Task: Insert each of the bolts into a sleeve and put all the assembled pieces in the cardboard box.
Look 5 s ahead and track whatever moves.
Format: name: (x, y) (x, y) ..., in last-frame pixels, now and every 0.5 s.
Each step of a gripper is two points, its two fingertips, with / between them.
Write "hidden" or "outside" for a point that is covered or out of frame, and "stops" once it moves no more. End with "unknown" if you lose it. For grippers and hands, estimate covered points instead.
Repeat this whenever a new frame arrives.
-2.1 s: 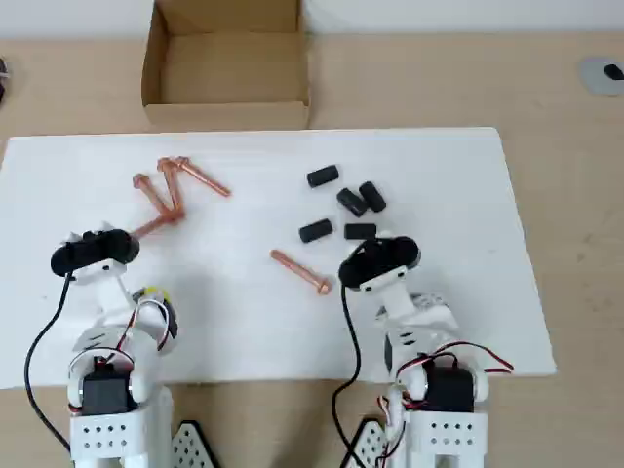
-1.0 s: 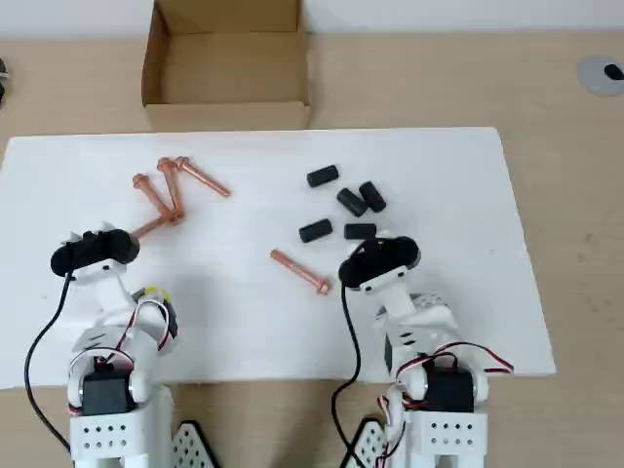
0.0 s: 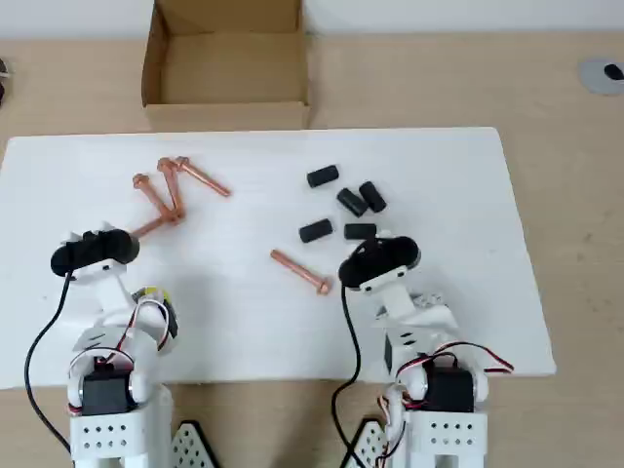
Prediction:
left gripper: (131, 292)/(146, 288) (131, 292)/(146, 288) (131, 292)/(146, 288) (131, 292)/(146, 288) (131, 292)/(146, 288) (131, 292)/(146, 288) (131, 292)/(146, 288) (125, 288)/(141, 283) (112, 276)/(127, 270) (102, 267)/(116, 261) (105, 272)/(120, 266)
right gripper: (390, 286)/(403, 281) (390, 286)/(403, 281) (390, 286)/(403, 281) (390, 286)/(403, 281) (390, 286)/(403, 281) (390, 286)/(403, 281) (390, 283)/(403, 278) (394, 275)/(407, 269) (402, 263)/(415, 254) (405, 256)/(418, 244) (402, 270)/(418, 253)

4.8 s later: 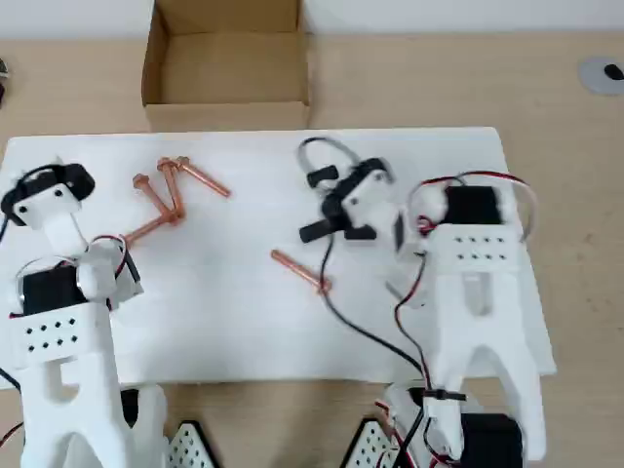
left gripper: (102, 271)/(117, 264) (109, 273)/(124, 268) (124, 267)/(138, 264) (127, 265)/(141, 263) (131, 264)/(146, 262) stops
right gripper: (396, 263)/(409, 250) (410, 280)/(431, 258) (370, 253)/(394, 223) (363, 237)/(383, 203) (363, 239)/(378, 203) (362, 236)/(376, 200) (361, 234)/(375, 197) (368, 236)/(380, 200) (355, 240)/(364, 204) (365, 243)/(371, 207) (367, 244)/(372, 208)

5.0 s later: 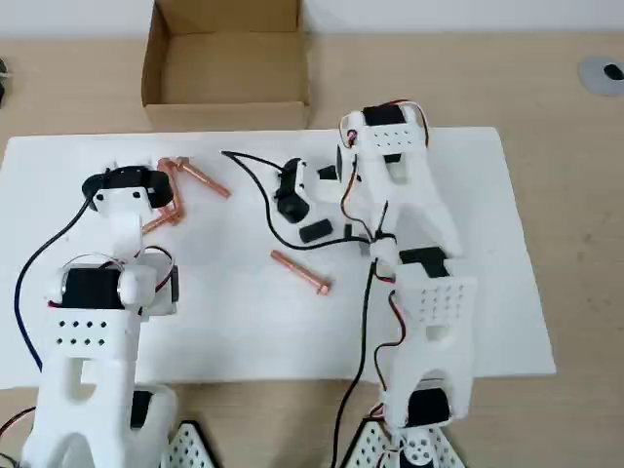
left gripper: (134, 266)/(148, 265) (134, 266)/(148, 265) (134, 266)/(148, 265) (134, 266)/(148, 265) (134, 266)/(148, 265) (134, 265)/(148, 263) (92, 236)/(111, 204) (110, 238)/(133, 200) (114, 241)/(130, 198) (118, 249)/(127, 210) (121, 247)/(123, 229)
right gripper: (367, 244)/(372, 208) (367, 242)/(373, 208) (363, 243)/(369, 222) (366, 232)/(371, 213) (369, 220)/(374, 204) (386, 215)/(398, 204) (399, 248)/(410, 236) (394, 251)/(406, 239) (388, 251)/(399, 238) stops

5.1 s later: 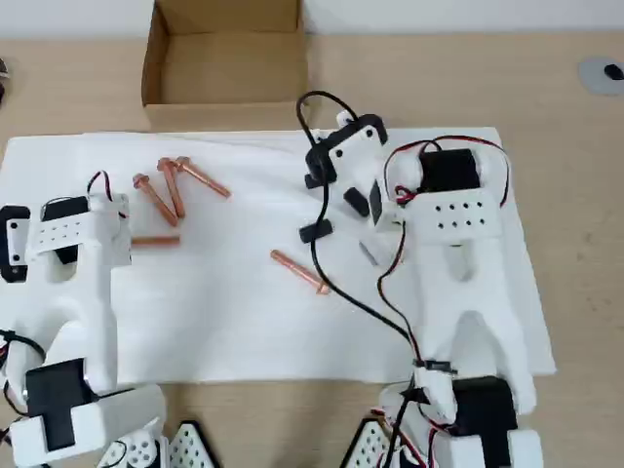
copper bolt: (147, 241) (146, 239) (146, 241) (146, 241) (146, 249) (148, 246) (154, 235) (176, 223) (209, 214) (172, 199) (183, 208)
black sleeve: hidden (391, 262) (391, 262) (391, 262) (391, 262) (391, 254) hidden hidden (425, 166) (323, 215) (263, 237)
left gripper: (121, 247)/(122, 233) (124, 245)/(125, 232) (125, 246)/(126, 234) (123, 247)/(124, 234) (124, 254)/(124, 242) (128, 248)/(131, 237) (137, 228)/(147, 219) (164, 213)/(178, 208) (201, 203)/(217, 202) (158, 189)/(175, 183) (170, 197)/(186, 191)
right gripper: (388, 254)/(399, 242) (383, 268)/(395, 255) (383, 268)/(395, 255) (383, 268)/(395, 255) (383, 268)/(395, 255) (379, 231)/(392, 218) (367, 155)/(387, 140) (402, 124)/(425, 114) (414, 173)/(436, 169) (314, 221)/(332, 211) (254, 245)/(272, 229)

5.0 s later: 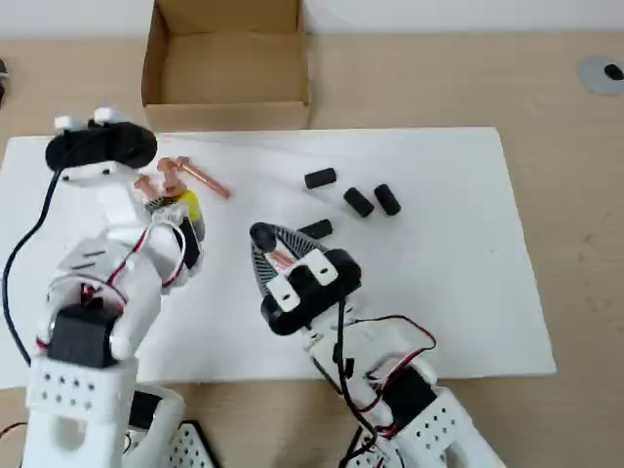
copper bolt: (183, 208) (184, 204) (229, 221) (238, 210) (237, 210) (238, 212) (244, 218) (245, 220) (261, 242) (260, 247) (260, 248)
left gripper: (170, 197)/(186, 191) (164, 191)/(181, 184) (209, 204)/(227, 201) (216, 193)/(236, 190) (216, 192)/(235, 189) (215, 195)/(235, 192) (222, 202)/(243, 200) (224, 206)/(245, 204) (245, 227)/(264, 225) (241, 232)/(277, 232) (222, 227)/(264, 224)

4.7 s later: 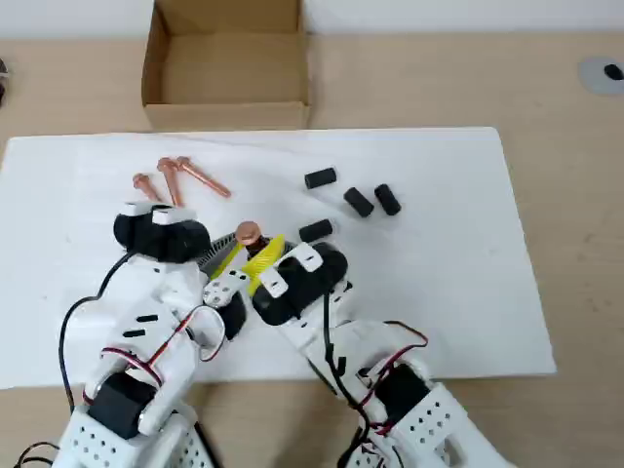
copper bolt: (259, 250) (260, 247) (262, 231) (271, 161) (280, 92) hidden hidden hidden hidden (277, 96) (276, 96)
black sleeve: (257, 247) (259, 246) (260, 245) hidden hidden hidden hidden hidden hidden hidden (275, 97)
left gripper: (240, 234)/(283, 235) (210, 222)/(251, 217) (179, 216)/(219, 206) (146, 236)/(183, 220) (113, 255)/(147, 234) (118, 263)/(152, 243) (118, 263)/(152, 242) (118, 263)/(152, 242) (118, 263)/(152, 242) (119, 264)/(153, 243) (119, 268)/(153, 248)
right gripper: (250, 254)/(267, 240) (251, 253)/(269, 238) (254, 238)/(272, 223) (263, 168)/(281, 156) (272, 98)/(290, 89) (245, 58)/(259, 53) (265, 56)/(280, 51) (267, 62)/(282, 58) (265, 65)/(299, 49) (271, 71)/(306, 53) (292, 85)/(324, 66)

